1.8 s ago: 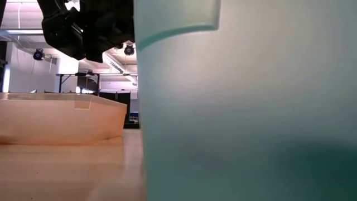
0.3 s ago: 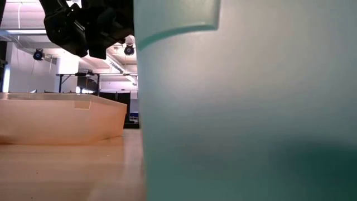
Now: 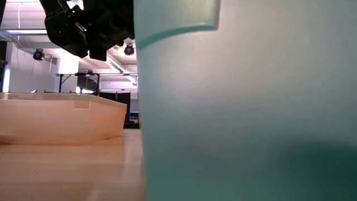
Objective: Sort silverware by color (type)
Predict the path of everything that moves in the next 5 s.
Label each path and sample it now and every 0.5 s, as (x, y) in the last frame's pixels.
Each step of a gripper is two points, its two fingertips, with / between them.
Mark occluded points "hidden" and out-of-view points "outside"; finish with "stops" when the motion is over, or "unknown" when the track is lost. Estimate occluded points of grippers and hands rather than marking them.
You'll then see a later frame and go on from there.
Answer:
left gripper: (148, 37)/(145, 44) (132, 71)/(128, 75) (59, 106)/(62, 105) (57, 83)/(62, 87) (67, 52)/(73, 62) (73, 41)/(79, 53) (80, 42)/(86, 54) (86, 44)/(93, 55) (89, 45)/(95, 56) (88, 40)/(95, 52) (86, 33)/(94, 46)

